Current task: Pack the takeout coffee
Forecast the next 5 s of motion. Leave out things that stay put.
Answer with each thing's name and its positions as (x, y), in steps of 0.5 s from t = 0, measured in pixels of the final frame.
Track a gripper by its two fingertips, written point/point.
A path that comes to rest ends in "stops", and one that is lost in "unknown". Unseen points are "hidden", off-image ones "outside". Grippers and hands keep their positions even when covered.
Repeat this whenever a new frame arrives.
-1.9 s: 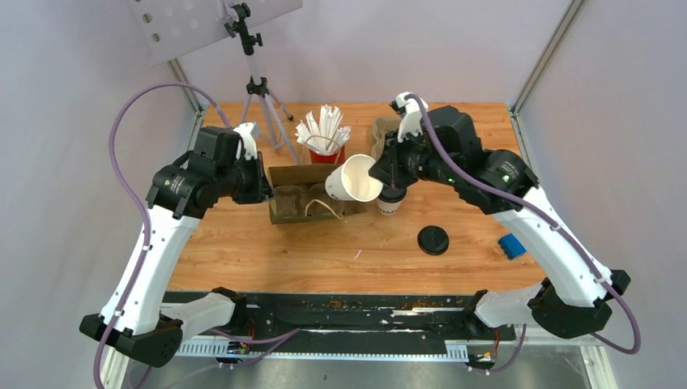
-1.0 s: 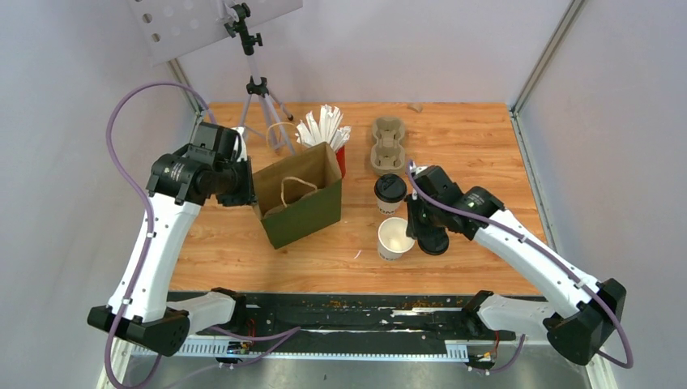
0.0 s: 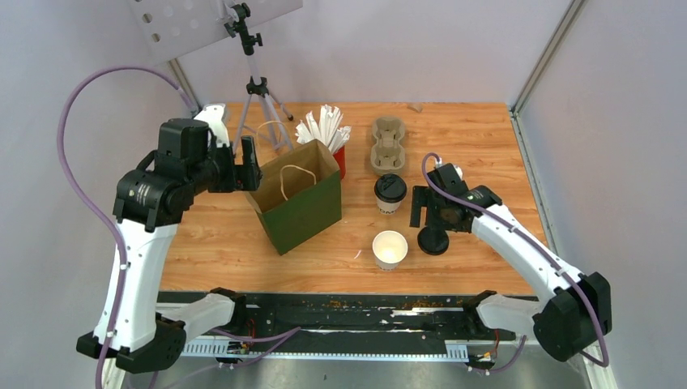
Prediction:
black cup lid: (433, 240) (433, 240) (435, 240) (437, 230) (415, 221) (395, 239) (392, 242) stops
robot's left gripper: (224, 175)/(260, 174) (224, 174)/(260, 175) (225, 173)/(259, 174) (232, 173)/(265, 175) (235, 175)/(266, 178) (234, 176)/(266, 179) (233, 176)/(265, 179) (233, 176)/(265, 179) (232, 177)/(264, 180) (231, 179)/(264, 183) (249, 176)/(275, 181)
robot's right gripper: (414, 223)/(446, 226) (419, 233)/(450, 235) (421, 236)/(448, 238) (425, 229)/(451, 230) (403, 220)/(429, 216) (383, 240)/(409, 231) (378, 247)/(404, 237) (378, 248)/(405, 237) (377, 248)/(404, 237) (376, 250)/(404, 238) (379, 239)/(405, 230)

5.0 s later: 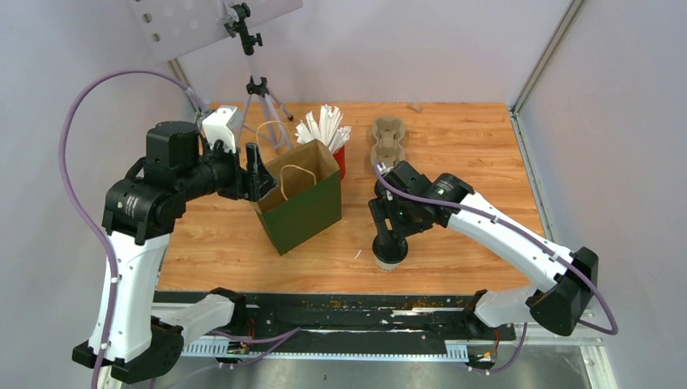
robot's left gripper: (253, 177)/(278, 182) (332, 194)/(351, 209) (369, 222)/(382, 233) (373, 240)/(382, 248) (379, 244)/(383, 248) (380, 244)/(384, 248) (375, 246)/(382, 252) (372, 228)/(381, 234) (384, 228)/(392, 234) (387, 232)/(393, 237) (387, 233)/(392, 238)
robot's right gripper: (382, 240)/(407, 231) (399, 240)/(420, 238) (403, 236)/(417, 237) (403, 242)/(413, 243) (404, 245)/(410, 245) (404, 247)/(410, 247) (401, 234)/(416, 234) (401, 250)/(417, 251) (404, 256)/(415, 258) stops

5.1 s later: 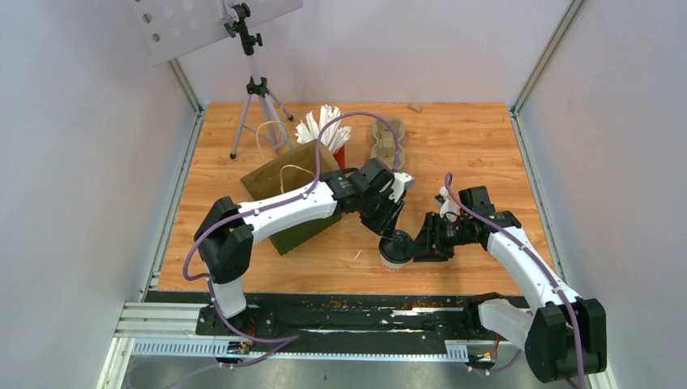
robot's left gripper: (387, 234)/(392, 238) (390, 221)/(398, 226) (380, 233)/(387, 238) (381, 241)/(388, 245) (379, 237)/(389, 242) (380, 244)/(387, 248) (381, 251)/(386, 254) (381, 254)/(385, 256) (375, 258)/(378, 260) (377, 246)/(381, 249) (386, 235)/(391, 238)
robot's right gripper: (406, 254)/(412, 258) (408, 237)/(416, 241) (409, 231)/(416, 233) (409, 232)/(415, 235) (410, 234)/(418, 237) (408, 235)/(415, 237) (408, 236)/(415, 238) (408, 240)/(413, 242) (409, 241)/(413, 242) (409, 231)/(416, 232) (408, 231)/(413, 233)

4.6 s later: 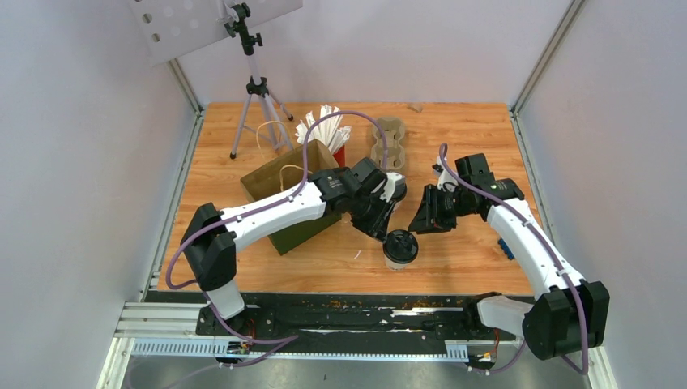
robot's left gripper: (380, 238)/(385, 241) (387, 239)/(391, 242) (384, 238)/(389, 241) (372, 173)/(395, 189) (270, 148)/(306, 158) (220, 183)/(254, 182) (217, 199)/(254, 194) (222, 201)/(256, 195) (225, 202)/(256, 197) stops
robot's right gripper: (409, 229)/(415, 230) (409, 237)/(413, 238) (408, 231)/(413, 232) (400, 220)/(423, 220) (386, 229)/(415, 216) (387, 235)/(415, 221) (387, 237)/(416, 223) stops

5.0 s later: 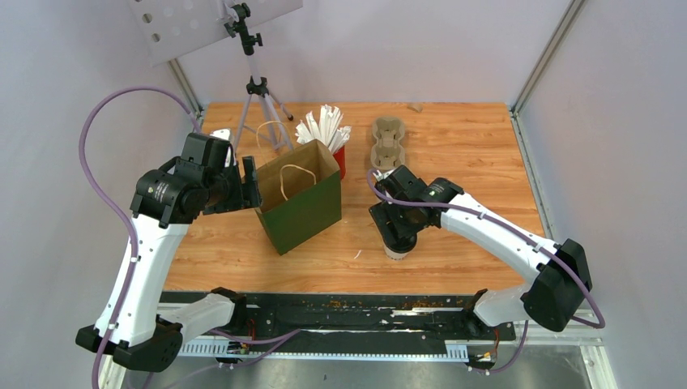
robot's left gripper: (230, 204)/(260, 199) (231, 204)/(260, 199) (237, 210)/(263, 203) (248, 207)/(261, 203) (247, 208)/(262, 205) (239, 196)/(260, 193) (234, 182)/(256, 180) (241, 173)/(262, 173) (283, 167)/(299, 171) (370, 198)/(382, 205) (382, 223)/(391, 228)
robot's right gripper: (387, 241)/(414, 227) (387, 241)/(413, 228) (388, 241)/(414, 229) (387, 231)/(413, 218) (387, 234)/(412, 221) (384, 236)/(409, 223) (383, 239)/(409, 226) (384, 241)/(411, 227) (391, 226)/(419, 218) (410, 227)/(429, 228) (408, 235)/(422, 237)

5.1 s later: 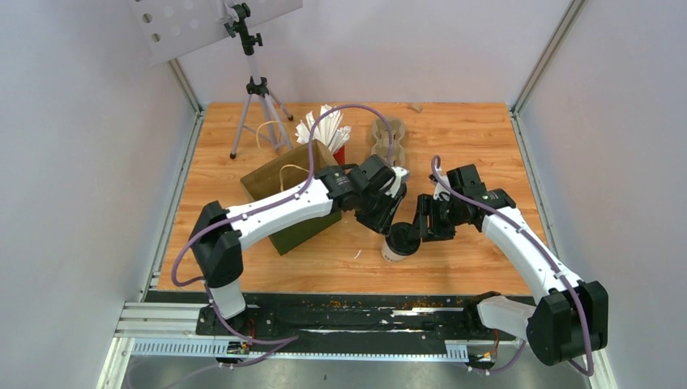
robot's right gripper: (408, 237)/(421, 238) (408, 238)/(419, 240) (410, 231)/(421, 233) (414, 232)/(428, 234) (414, 239)/(424, 241) (414, 241)/(422, 244) (415, 243)/(422, 246) (418, 226)/(427, 229) (418, 228)/(425, 232) (417, 234)/(424, 238) (416, 237)/(421, 240)

